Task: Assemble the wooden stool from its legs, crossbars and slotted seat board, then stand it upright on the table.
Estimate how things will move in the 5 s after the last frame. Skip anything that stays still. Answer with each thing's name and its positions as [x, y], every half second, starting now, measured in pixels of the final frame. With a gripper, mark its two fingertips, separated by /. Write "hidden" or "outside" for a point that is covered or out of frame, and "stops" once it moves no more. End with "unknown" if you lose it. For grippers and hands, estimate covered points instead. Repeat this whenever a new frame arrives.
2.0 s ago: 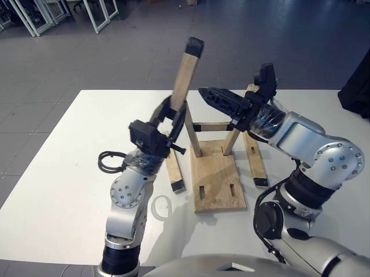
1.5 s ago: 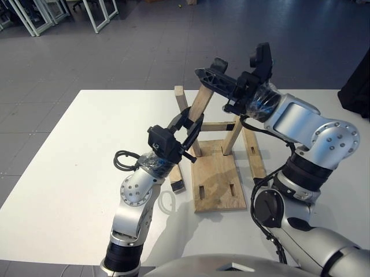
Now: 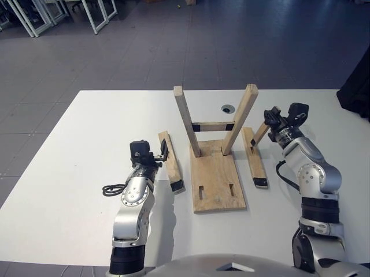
wooden crossbar with black ends: [264, 127] [262, 133] [267, 136] [272, 137] [286, 136] [285, 137] [285, 137] [284, 118] [279, 73] [275, 29] [259, 14]
slotted wooden leg: [254, 157] [254, 157] [259, 158] [265, 157] [276, 157] [277, 158] [277, 159] [274, 142] [266, 99] [257, 57] [234, 46]
left gripper: [138, 141]/[164, 138] [138, 142]/[164, 139] [138, 142]/[164, 140] [138, 143]/[164, 140] [139, 144]/[165, 141] [139, 144]/[165, 142] [138, 147]/[164, 144] [143, 144]/[166, 142] [156, 130]/[175, 128] [170, 116]/[183, 114] [183, 110]/[189, 109]
right gripper: [265, 111]/[276, 109] [264, 117]/[273, 115] [267, 121]/[277, 119] [269, 126]/[278, 125] [280, 127]/[297, 127] [288, 95]/[316, 96] [281, 114]/[309, 115] [277, 127]/[305, 127] [267, 104]/[291, 103] [258, 81]/[276, 79] [243, 83]/[257, 78]

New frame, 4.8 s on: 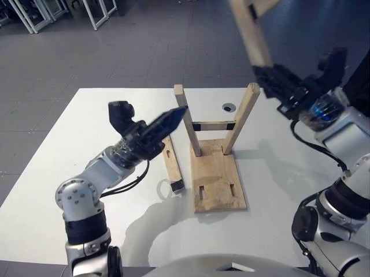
wooden crossbar with black ends: [272, 2] [239, 32] [206, 62] [202, 100] [206, 140] [211, 172] [219, 173] [221, 174] [224, 171] stops
slotted wooden leg: [252, 32] [208, 67] [164, 103] [160, 130] [166, 155] [172, 174] [181, 171] [184, 171] [188, 169] stops
slotted wooden leg: [188, 122] [188, 122] [188, 122] [188, 122] [188, 122] [188, 121] [191, 120] [193, 118] stops
left gripper: [179, 107]/[188, 106] [188, 113]/[189, 114] [198, 119]/[191, 121] [198, 139]/[193, 144] [195, 161]/[195, 170] [194, 178]/[198, 191] [197, 172]/[201, 189] [200, 171]/[202, 188] [187, 159]/[190, 182] [148, 150]/[172, 154] [153, 163]/[170, 166]
right gripper: [253, 68]/[268, 65] [228, 107]/[241, 99] [203, 146]/[214, 134] [210, 158]/[221, 147] [226, 163]/[237, 156] [236, 170]/[248, 165] [227, 189]/[242, 180] [224, 190]/[240, 182] [227, 187]/[243, 179] [235, 184]/[253, 179] [234, 184]/[252, 180]

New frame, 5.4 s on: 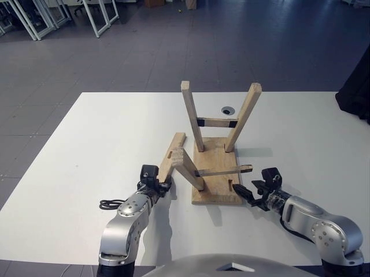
wooden crossbar with black ends: [224, 170] [224, 171] [224, 171] [225, 171] [225, 171] [225, 171] [223, 161] [220, 148] [218, 136] stops
slotted wooden leg: [187, 169] [188, 169] [188, 169] [188, 170] [188, 170] [187, 170] [188, 157] [189, 141] [190, 126] stops
slotted wooden leg: [169, 160] [160, 152] [170, 56] [231, 46] [252, 49] [273, 74] [269, 97] [259, 118] [249, 139] stops
slotted wooden seat board: [216, 170] [216, 170] [216, 170] [216, 170] [216, 170] [216, 170] [217, 163] [219, 155] [220, 147] stops
slotted wooden leg: [193, 115] [193, 115] [193, 115] [193, 115] [193, 115] [193, 115] [199, 109] [207, 100] [215, 92] [217, 91] [218, 90]
slotted wooden leg: [245, 116] [245, 116] [245, 116] [245, 116] [245, 116] [245, 116] [248, 112] [253, 107] [258, 102] stops
wooden crossbar with black ends: [218, 122] [218, 122] [218, 122] [218, 122] [218, 122] [218, 122] [223, 116] [229, 109] [235, 102] [237, 101] [238, 101]
left gripper: [158, 173]/[169, 176] [149, 169]/[161, 170] [152, 99]/[165, 98] [184, 99]/[194, 105] [192, 103]/[202, 113] [165, 96]/[178, 100] [155, 105]/[171, 107] [152, 120]/[169, 120] [149, 134]/[166, 132] [139, 31]/[161, 30] [190, 97]/[207, 103]
right gripper: [232, 185]/[251, 181] [251, 166]/[272, 163] [243, 73]/[242, 77] [221, 42]/[215, 53] [221, 48]/[218, 55] [247, 78]/[251, 78] [246, 103]/[254, 100] [238, 125]/[248, 119] [230, 148]/[243, 138] stops

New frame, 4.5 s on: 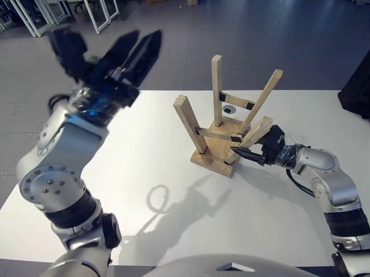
wooden crossbar with black ends: [219, 135] [219, 134] [216, 135] [214, 135] [214, 136] [213, 138] [211, 138] [208, 136] [208, 136] [210, 135] [212, 131]
slotted wooden leg: [191, 125] [191, 123] [188, 122] [187, 121] [186, 123] [184, 127] [181, 129] [179, 128] [179, 128] [181, 125] [186, 118]
slotted wooden leg: [249, 140] [249, 139] [244, 138] [241, 138] [242, 138] [242, 137] [242, 136] stops
slotted wooden seat board: [221, 146] [221, 146] [219, 146] [217, 145] [216, 145] [215, 146] [212, 145] [210, 143] [209, 143] [212, 143] [218, 141]
slotted wooden leg: [217, 91] [218, 90] [217, 91] [217, 91] [212, 91] [205, 92] [198, 91] [195, 90] [194, 90] [200, 90] [214, 87]
slotted wooden leg: [260, 102] [260, 102] [259, 102] [258, 103] [255, 101] [249, 99] [243, 96] [239, 94] [239, 95] [244, 96] [256, 98]
wooden crossbar with black ends: [237, 101] [238, 101] [236, 101] [235, 102] [232, 101] [226, 101] [219, 99] [216, 97] [216, 98] [221, 98] [234, 97]
left gripper: [139, 31]/[161, 30] [190, 97]/[207, 103] [211, 117]/[224, 128] [186, 56]/[209, 62] [152, 30]/[180, 30] [126, 49]/[147, 47] [121, 87]/[137, 85] [157, 142]/[173, 143] [160, 154]/[177, 155] stops
right gripper: [230, 148]/[243, 138] [230, 147]/[243, 138] [227, 147]/[239, 137] [225, 148]/[237, 136] [226, 148]/[237, 136] [227, 149]/[236, 136] [227, 153]/[235, 138] [247, 111]/[260, 100] [268, 40]/[289, 37] [242, 21]/[261, 21] [235, 89]/[252, 85]

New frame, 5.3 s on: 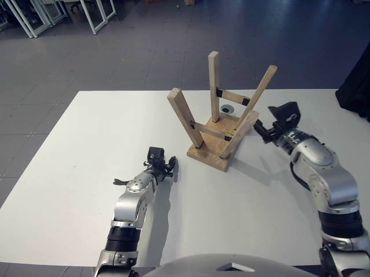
wooden crossbar with black ends: [212, 131] [189, 111] [189, 110] [188, 112] [183, 122] [178, 131] [172, 139] [165, 147] [166, 146] [169, 143] [169, 143]
slotted wooden leg: [186, 118] [193, 94] [193, 94] [192, 96] [186, 106] [180, 117] [174, 136] [168, 155] [169, 156] [171, 152] [172, 152]
slotted wooden leg: [240, 134] [177, 123] [177, 123] [176, 124] [172, 134] [169, 142] [167, 140] [166, 137] [165, 136] stops
slotted wooden seat board: [218, 141] [214, 145] [214, 145] [214, 148] [213, 158] [212, 167] [212, 170] [212, 173] [210, 175] [207, 177] [206, 177]
slotted wooden leg: [214, 87] [254, 103] [255, 103] [254, 104] [250, 112] [245, 120] [235, 133] [224, 146] [222, 150] stops
slotted wooden leg: [256, 98] [247, 135] [248, 135] [249, 136] [252, 141] [253, 144] [241, 134] [229, 123] [228, 123] [229, 125] [229, 126]
wooden crossbar with black ends: [234, 97] [249, 119] [249, 119] [249, 120] [247, 126] [244, 132] [235, 135] [226, 138] [224, 140] stops
left gripper: [157, 155]/[175, 156] [131, 147]/[149, 148] [147, 126]/[158, 137] [161, 112]/[166, 129] [163, 119]/[169, 134] [164, 123]/[171, 135] [162, 117]/[169, 123] [161, 111]/[166, 111] [149, 132]/[154, 138] [135, 159]/[139, 173] [161, 177]/[166, 196]
right gripper: [253, 120]/[268, 107] [195, 113]/[212, 100] [234, 135]/[244, 119] [263, 152]/[267, 135] [252, 148]/[254, 136] [242, 145]/[242, 136] [239, 142]/[241, 138] [236, 140]/[239, 139] [253, 152]/[256, 147] [274, 167]/[278, 157] [254, 185]/[256, 171]

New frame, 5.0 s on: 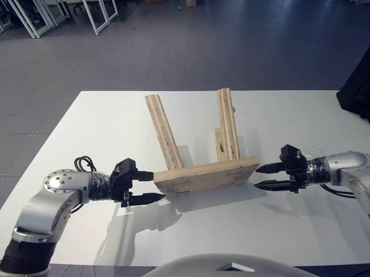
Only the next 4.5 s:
wooden crossbar with black ends: [169, 143] [160, 139] [159, 135] [163, 132] hidden hidden hidden hidden hidden hidden
slotted wooden leg: [172, 152] [163, 148] [161, 144] [163, 141] [160, 140] [163, 161] [156, 159] stops
slotted wooden leg: [164, 134] [155, 131] [154, 127] [159, 120] [158, 110] [165, 120] stops
slotted wooden seat board: [206, 177] [195, 173] [193, 170] [195, 165] [195, 140] [198, 119] [191, 111] stops
slotted wooden leg: [223, 152] [215, 150] [214, 149] [222, 149] [226, 139] [234, 156] [226, 159] stops
slotted wooden leg: [229, 126] [219, 123] [217, 121] [224, 119] [227, 110] [224, 118] [220, 119] stops
wooden crossbar with black ends: [225, 143] [216, 140] [215, 137] [222, 136] hidden hidden hidden hidden hidden hidden
left gripper: [161, 177]/[166, 196] [164, 173]/[170, 185] [164, 169]/[170, 178] [164, 160]/[168, 166] [165, 138]/[167, 132] [170, 121]/[173, 110] [150, 119]/[156, 94] [136, 116]/[149, 97] [126, 111]/[145, 104] [120, 109]/[143, 108]
right gripper: [254, 185]/[256, 171] [241, 175]/[243, 159] [230, 175]/[234, 159] [230, 168]/[233, 160] [236, 136]/[238, 142] [235, 102]/[240, 117] [259, 88]/[247, 119] [261, 93]/[259, 116] [255, 102]/[272, 111] [251, 108]/[279, 108]

